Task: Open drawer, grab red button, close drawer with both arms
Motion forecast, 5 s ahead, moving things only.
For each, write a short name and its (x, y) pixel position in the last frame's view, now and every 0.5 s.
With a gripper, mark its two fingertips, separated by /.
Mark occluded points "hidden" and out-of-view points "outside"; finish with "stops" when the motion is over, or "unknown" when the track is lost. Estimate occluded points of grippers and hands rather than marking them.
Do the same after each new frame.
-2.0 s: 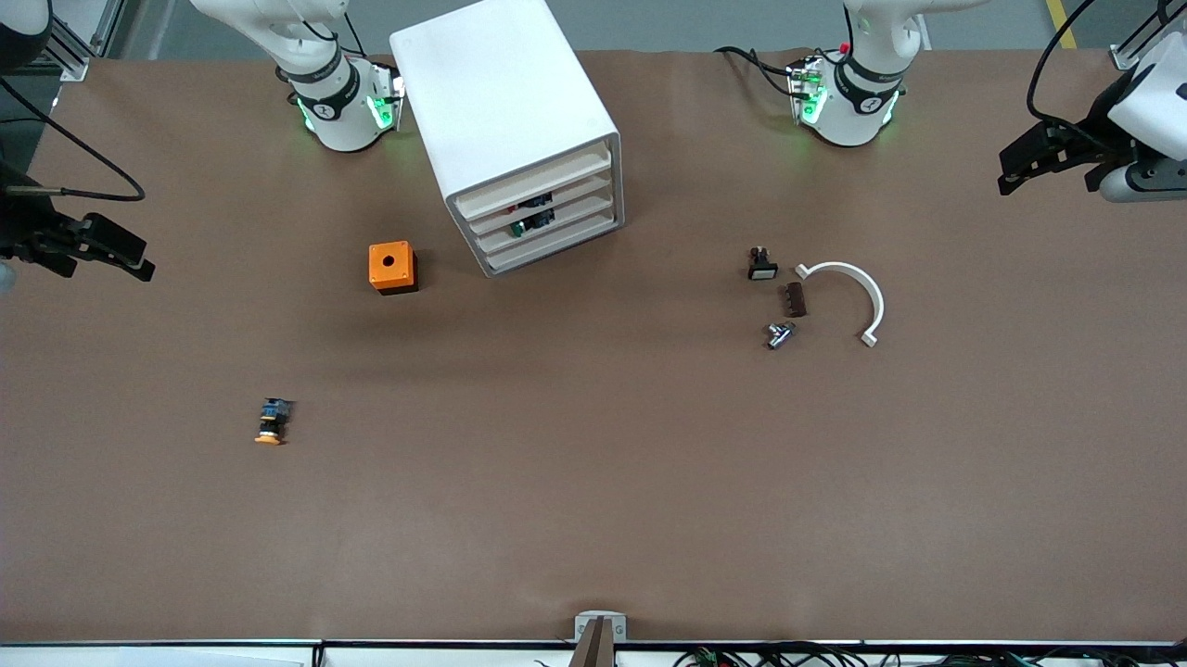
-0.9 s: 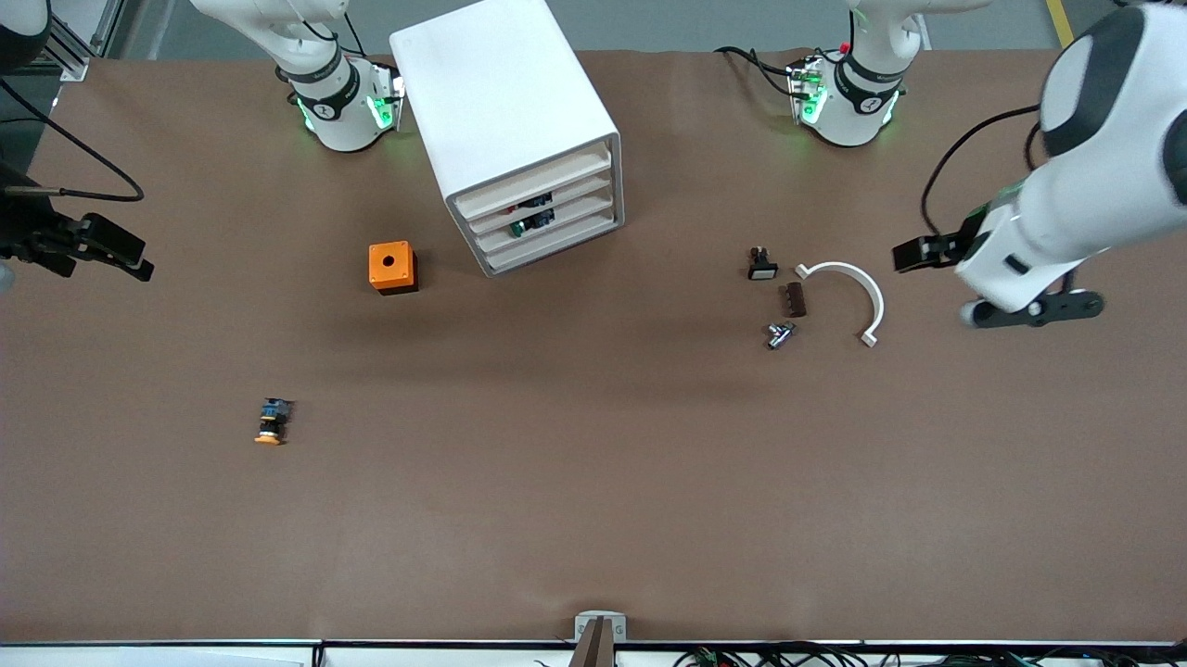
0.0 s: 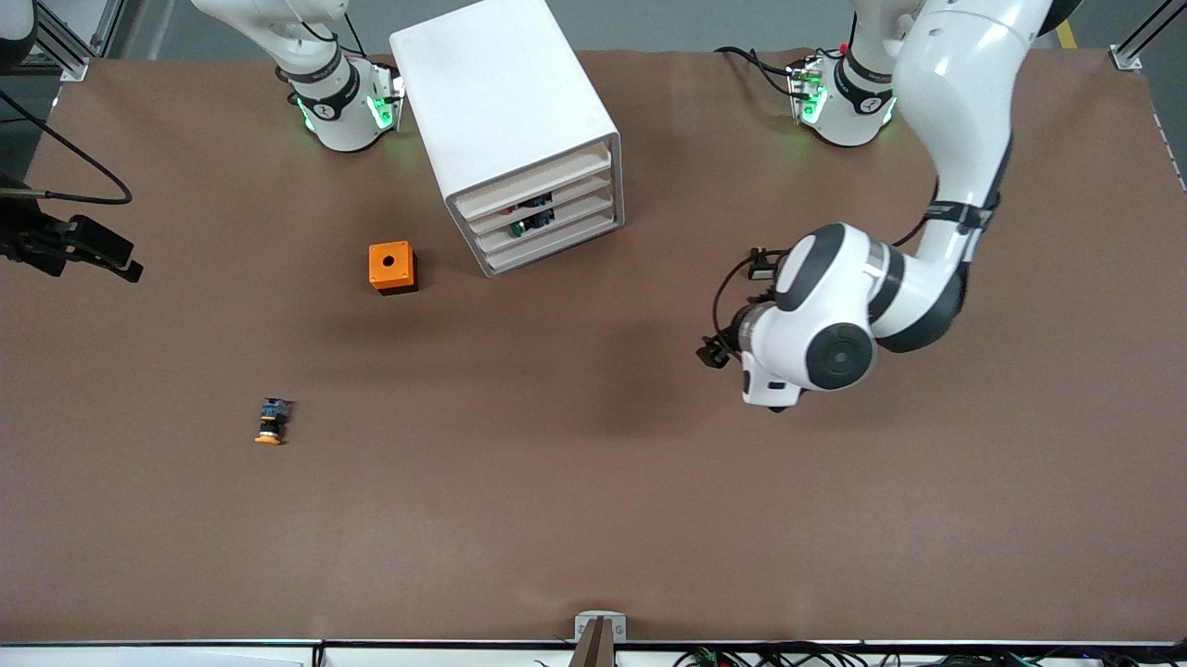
white drawer: (516, 141) (516, 141) (516, 141) (516, 141) (516, 141) (521, 153) (531, 174) (540, 196) (546, 211) stops
red push button with black body: (530, 202) (530, 202) (530, 202) (530, 202) (530, 202) (535, 212) (544, 231) (553, 249) (559, 264) stops
robot's left gripper: (710, 338)/(751, 302) (652, 316)/(672, 268) (615, 286)/(616, 237) (593, 247)/(581, 205) (576, 223)/(568, 191) (565, 209)/(560, 189) (563, 203)/(562, 197) (592, 258)/(591, 252) (598, 277)/(597, 258) (633, 325)/(635, 277) (713, 366)/(715, 313)
robot's right gripper: (65, 270)/(137, 275) (70, 270)/(142, 275) (72, 270)/(144, 275) (72, 270)/(144, 275) (73, 270)/(144, 275) (73, 270)/(144, 275) (74, 269)/(146, 273) (96, 264)/(164, 275) (178, 253)/(239, 276) (327, 248)/(377, 283) (465, 247)/(504, 287)

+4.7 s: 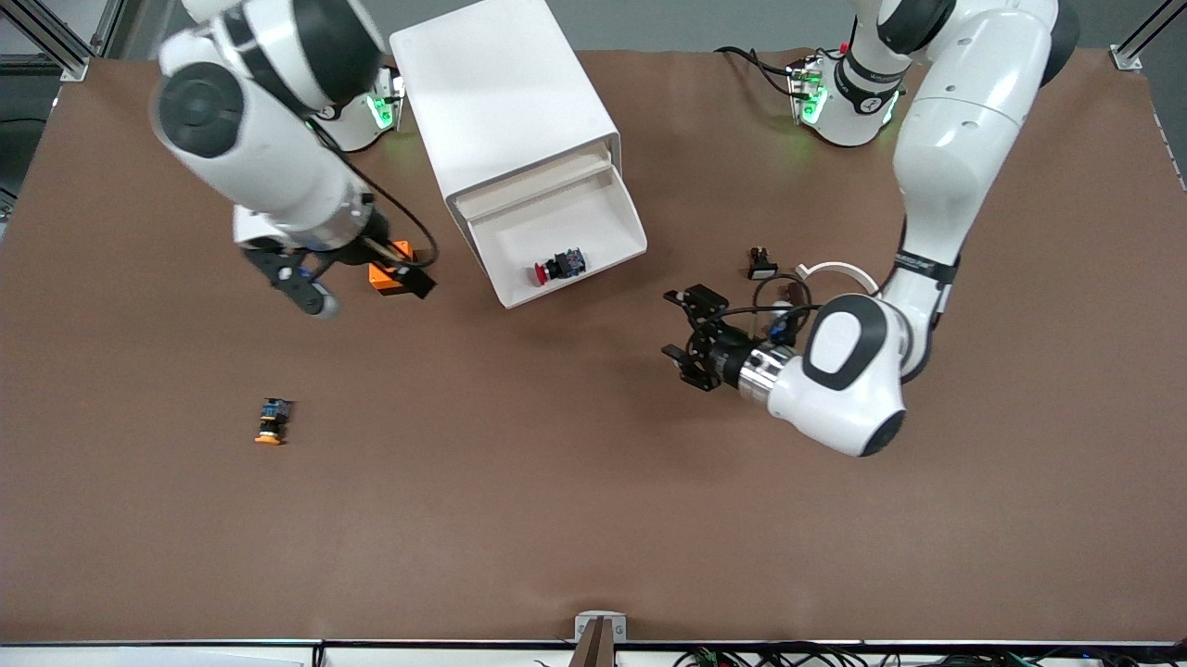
white drawer: (547, 213) (547, 213) (547, 213) (547, 213) (547, 213) (547, 213) (547, 213) (547, 213) (547, 213) (543, 204) (526, 166)
red push button with black body: (560, 267) (560, 267) (560, 267) (560, 267) (557, 269) (530, 285) (468, 322) (388, 375) (304, 432) stops
robot's left gripper: (664, 344)/(666, 294) (726, 371)/(732, 315) (747, 367)/(762, 305) (769, 366)/(796, 310) (782, 363)/(820, 314) (777, 367)/(825, 329) (713, 381)/(765, 355) (656, 374)/(708, 354) (608, 329)/(659, 314) (562, 279)/(610, 261) (541, 243)/(586, 222)
robot's right gripper: (379, 250)/(425, 287) (494, 254)/(529, 296) (539, 251)/(570, 291) (548, 242)/(578, 279) (559, 253)/(574, 270) (543, 255)/(557, 272) (472, 300)/(492, 312) (356, 365)/(378, 372) (299, 419)/(321, 421) stops

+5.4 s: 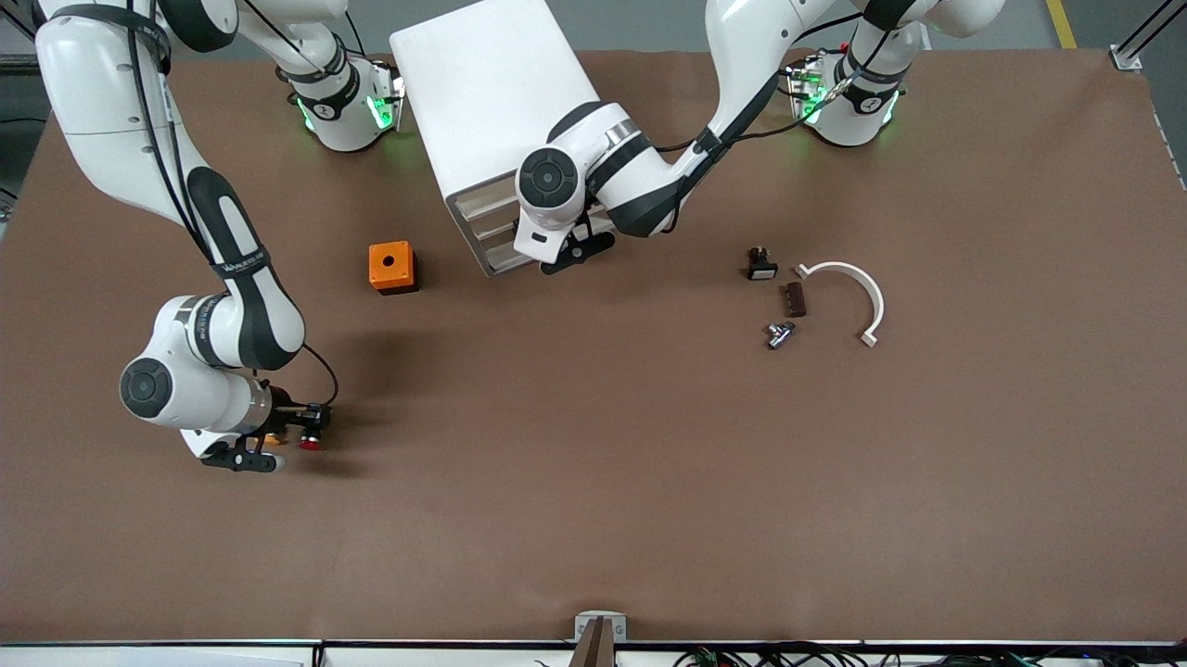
robot's left gripper: (534, 227)/(578, 205) (548, 245)/(591, 221) (639, 343)/(683, 310) (736, 388)/(780, 350) (810, 369)/(864, 334) (941, 329)/(1014, 308) (995, 283)/(1078, 270) (1005, 253)/(1091, 241) (1021, 239)/(1106, 229) (1001, 207)/(1086, 199) (994, 200)/(1074, 192)
robot's right gripper: (304, 417)/(324, 419) (273, 432)/(319, 436) (209, 451)/(261, 453) (135, 400)/(196, 403) (71, 312)/(143, 314) (86, 276)/(156, 281) (82, 262)/(154, 268) stops

